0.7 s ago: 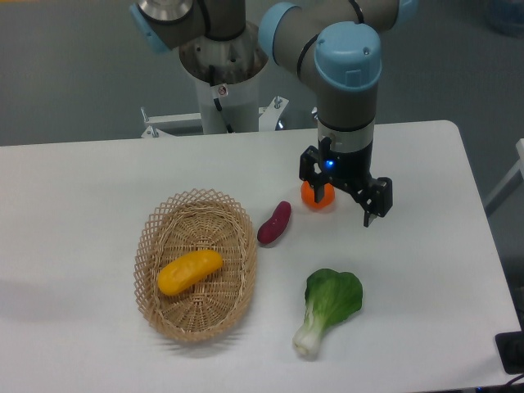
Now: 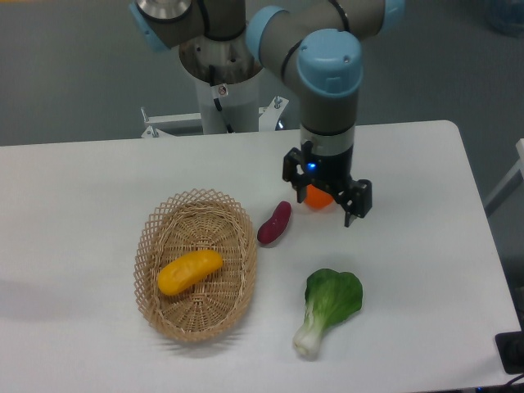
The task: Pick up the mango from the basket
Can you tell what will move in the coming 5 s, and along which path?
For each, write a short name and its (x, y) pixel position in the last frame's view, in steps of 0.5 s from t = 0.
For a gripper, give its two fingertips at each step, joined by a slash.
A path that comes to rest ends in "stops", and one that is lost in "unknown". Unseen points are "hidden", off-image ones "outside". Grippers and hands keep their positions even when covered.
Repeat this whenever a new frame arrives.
yellow mango: (189, 272) (189, 272) (189, 272) (189, 272) (189, 272) (190, 272) (205, 271) (249, 263) (329, 242) (371, 225) (395, 213)
gripper: (349, 222)/(305, 199) (290, 244)/(245, 226) (231, 268)/(192, 247) (208, 275)/(179, 248) (202, 282)/(174, 254) (203, 281)/(184, 262) (201, 278)/(187, 265) (260, 268)/(242, 256) (346, 246)/(327, 233) (403, 225)/(384, 211) (412, 219)/(392, 205)

